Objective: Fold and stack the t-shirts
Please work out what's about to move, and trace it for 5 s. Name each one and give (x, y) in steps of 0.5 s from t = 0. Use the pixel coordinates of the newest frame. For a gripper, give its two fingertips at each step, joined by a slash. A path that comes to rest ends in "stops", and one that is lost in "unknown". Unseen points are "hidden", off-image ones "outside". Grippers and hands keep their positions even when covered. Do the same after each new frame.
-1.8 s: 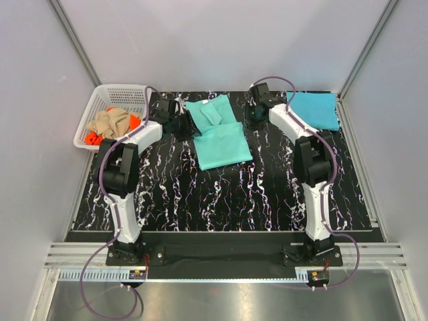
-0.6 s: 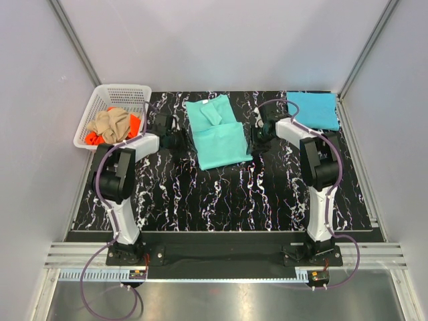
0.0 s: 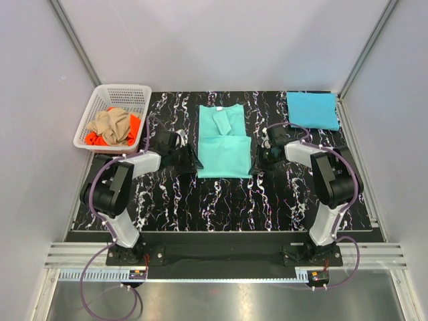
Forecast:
mint green t-shirt: (223, 143) (223, 152) stops
robot's left gripper: (195, 170)/(203, 167) (192, 180)/(198, 179) (189, 153)/(197, 150) (201, 151)/(209, 149) (198, 148)/(206, 146) (196, 147)/(205, 144) (186, 148)/(197, 145) (185, 178)/(196, 173) (190, 179)/(200, 176) (190, 181)/(198, 179) (195, 184)/(195, 184)
robot's right gripper: (250, 173)/(250, 173) (246, 183)/(247, 184) (246, 158)/(251, 159) (247, 153)/(253, 154) (247, 150)/(250, 150) (248, 149)/(248, 149) (249, 149)/(258, 153) (246, 181)/(256, 187) (243, 183)/(249, 186) (243, 183)/(248, 186) (246, 188)/(246, 188)

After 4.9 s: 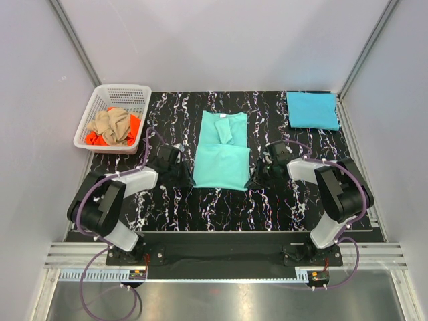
mint green t-shirt: (223, 152) (223, 158) (223, 160) (223, 160) (223, 160) (223, 160) (224, 163) (225, 164) (224, 156) (224, 147) (223, 137)
robot's left gripper: (194, 184)/(195, 183) (197, 192)/(197, 192) (192, 196)/(198, 194) (194, 196)/(200, 194) (196, 196)/(201, 195) (195, 197)/(196, 197) (195, 200)/(195, 200) (194, 194)/(194, 194) (195, 164)/(195, 164) (194, 131)/(194, 131) (197, 114)/(197, 114)
robot's right gripper: (246, 187)/(246, 187) (249, 192)/(249, 192) (247, 193)/(252, 196) (246, 195)/(250, 197) (246, 196)/(251, 199) (249, 198)/(250, 199) (253, 203)/(253, 203) (257, 197)/(257, 197) (255, 169)/(255, 169) (255, 138)/(255, 138) (251, 122)/(251, 122)

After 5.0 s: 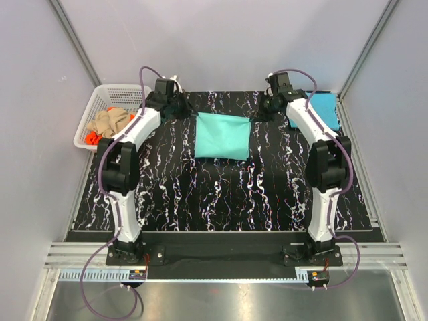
mint green t-shirt: (223, 136) (226, 128) (227, 122) (227, 122) (227, 125) (227, 133) (227, 140) (229, 160) (231, 169) stops
robot's left gripper: (197, 113)/(197, 113) (201, 96)/(201, 96) (193, 100)/(203, 95) (195, 122)/(206, 121) (194, 131)/(204, 130) (201, 132)/(204, 131) (203, 142)/(203, 142) (202, 182)/(204, 181) (196, 156)/(207, 154) (206, 141)/(214, 142) (209, 143)/(216, 144)
robot's right gripper: (251, 121)/(251, 121) (253, 108)/(253, 108) (255, 106)/(263, 111) (251, 128)/(260, 134) (245, 133)/(254, 138) (243, 136)/(246, 138) (245, 149)/(245, 149) (252, 183)/(252, 183) (254, 165)/(264, 170) (255, 155)/(264, 159) (256, 154)/(261, 156)

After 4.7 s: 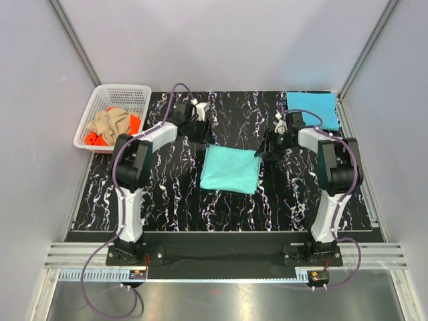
mint green t-shirt: (231, 169) (231, 169) (231, 169) (230, 168) (227, 164) (224, 159) (222, 157) stops
robot's left gripper: (207, 142)/(215, 143) (209, 143)/(216, 145) (210, 147)/(215, 148) (215, 145)/(215, 145) (209, 137)/(209, 137) (205, 136)/(205, 136) (204, 133)/(204, 133) (204, 134)/(204, 134) (199, 135)/(203, 134) (191, 140)/(200, 138) (205, 169)/(213, 167)
robot's right gripper: (255, 156)/(264, 159) (256, 154)/(260, 155) (256, 153)/(259, 155) (256, 152)/(256, 152) (252, 146)/(252, 146) (248, 140)/(251, 142) (251, 144)/(257, 148) (238, 141)/(240, 142) (242, 142)/(246, 145) (233, 155)/(234, 156) (236, 174)/(238, 175)

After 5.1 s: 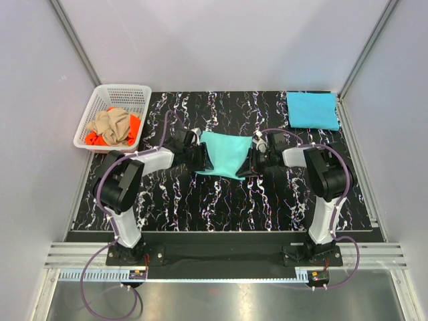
mint green t-shirt: (225, 155) (225, 156) (225, 156) (225, 156) (225, 156) (222, 159) (213, 162) (224, 155) (254, 138) (268, 133) (283, 129)
robot's left gripper: (204, 169)/(212, 167) (194, 166)/(205, 164) (195, 151)/(206, 151) (195, 162)/(206, 163) (194, 160)/(204, 161) (192, 159)/(201, 159) (190, 158)/(200, 159) (190, 159)/(200, 160) (195, 159)/(203, 159) stops
robot's right gripper: (237, 174)/(239, 176) (241, 171)/(248, 174) (246, 137)/(257, 140) (241, 137)/(252, 141) (239, 138)/(248, 142) (244, 147)/(244, 147) (232, 146)/(232, 146) (244, 138)/(244, 138) (268, 120)/(268, 120) (284, 121)/(284, 121) (297, 112)/(297, 112)

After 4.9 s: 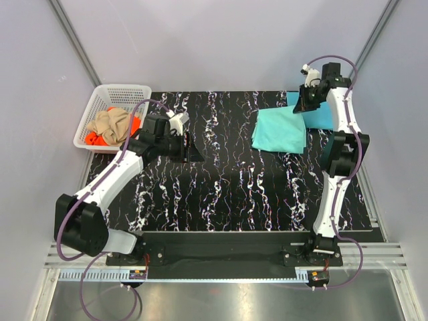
mint green t-shirt: (280, 130) (295, 124) (307, 111) (316, 99) (316, 100) (296, 95) (300, 100) (305, 106) (310, 111) stops
robot's left gripper: (196, 159)/(204, 160) (195, 159)/(204, 159) (196, 160)/(204, 160) (196, 160)/(204, 160) (196, 160)/(204, 160) (196, 160)/(204, 160) (196, 160)/(204, 160) (196, 160)/(204, 160) (196, 161)/(204, 161) (196, 157)/(204, 158) (187, 140)/(197, 143)
robot's right gripper: (295, 112)/(295, 112) (312, 105)/(312, 105) (322, 95)/(322, 95) (330, 79)/(330, 79) (326, 85)/(326, 85) (313, 75)/(313, 75) (318, 91)/(318, 91) (327, 87)/(327, 87) (325, 87)/(337, 85) (317, 80)/(338, 81) (282, 112)/(301, 119)

